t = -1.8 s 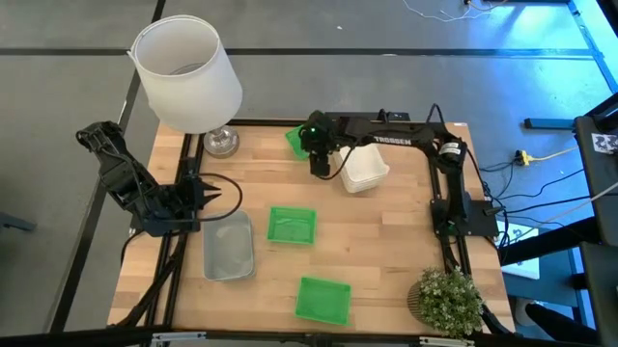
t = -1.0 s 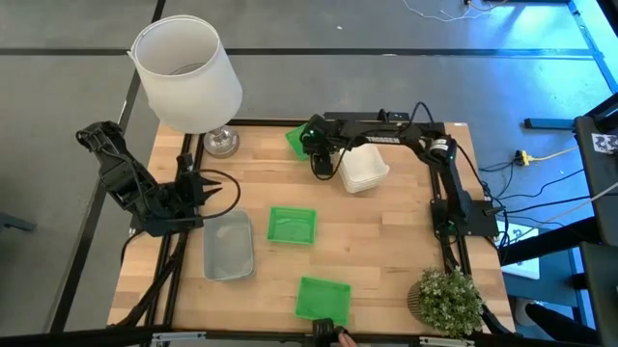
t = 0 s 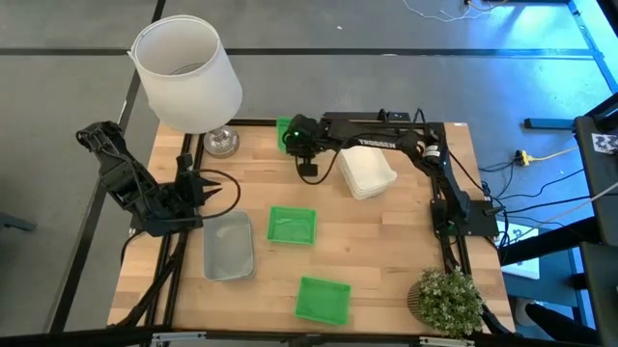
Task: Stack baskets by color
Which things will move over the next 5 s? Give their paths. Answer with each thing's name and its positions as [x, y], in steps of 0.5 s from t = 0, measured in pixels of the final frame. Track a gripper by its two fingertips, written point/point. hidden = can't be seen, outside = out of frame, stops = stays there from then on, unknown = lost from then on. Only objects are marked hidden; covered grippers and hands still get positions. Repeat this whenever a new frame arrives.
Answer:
green plastic basket: [300, 136] [297, 166] [295, 197] [297, 213] [299, 219] stops
robot's left gripper: [222, 186]/[223, 189] [222, 187]/[222, 190] [222, 187]/[222, 190] [222, 187]/[222, 190] [222, 187]/[223, 190] [222, 187]/[222, 190] [222, 187]/[222, 190] [222, 187]/[222, 190] [222, 187]/[222, 190] [220, 200]/[220, 203] [220, 213]/[219, 216]
robot's right gripper: [297, 151]/[297, 150] [288, 187]/[288, 187] [283, 225]/[283, 225] [293, 232]/[293, 232] [295, 238]/[295, 236] [288, 235]/[288, 233] [294, 236]/[294, 235] [293, 238]/[293, 231] [315, 268]/[315, 261] [315, 279]/[316, 271] [315, 285]/[316, 277]

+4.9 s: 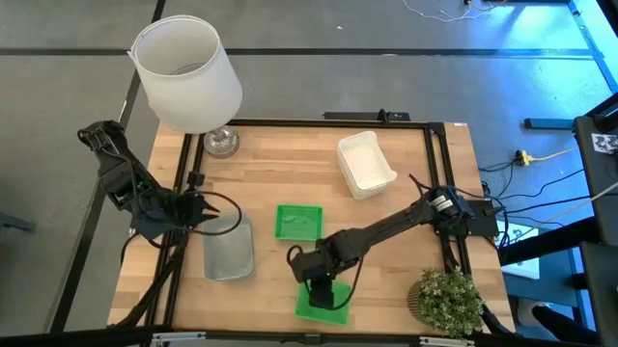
green plastic basket: [323, 301] [316, 280] [310, 260] [305, 235] [308, 218] [305, 218] [302, 219] [303, 222] stops
robot's left gripper: [220, 213]/[219, 216] [220, 213]/[219, 216] [220, 213]/[219, 216] [221, 210]/[221, 213] [223, 205]/[223, 208] [223, 203]/[223, 207] [223, 203]/[223, 207] [223, 203]/[223, 206] [223, 206]/[222, 209] [221, 208]/[221, 208] [203, 206]/[203, 206]
robot's right gripper: [315, 285]/[316, 277] [318, 284]/[319, 277] [313, 270]/[313, 270] [297, 218]/[297, 218] [299, 204]/[299, 204] [298, 203]/[298, 203] [292, 207]/[292, 207] [294, 212]/[294, 208] [295, 216]/[295, 210] [297, 203]/[297, 203] [319, 205]/[319, 205]

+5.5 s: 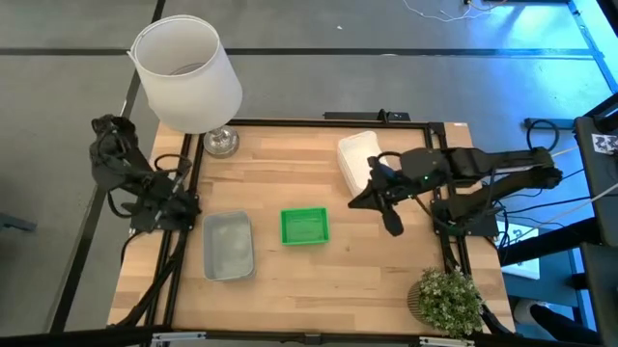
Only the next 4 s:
robot's left gripper: [202, 212]/[202, 212] [189, 209]/[189, 209] [190, 222]/[190, 222] [197, 232]/[197, 232] [199, 231]/[199, 231] [204, 236]/[204, 236] [215, 246]/[215, 246] [218, 251]/[218, 251] [218, 252]/[218, 252]
robot's right gripper: [348, 207]/[348, 206] [361, 202]/[361, 202] [372, 203]/[372, 203] [378, 211]/[378, 211] [390, 215]/[390, 215] [393, 216]/[393, 216] stops

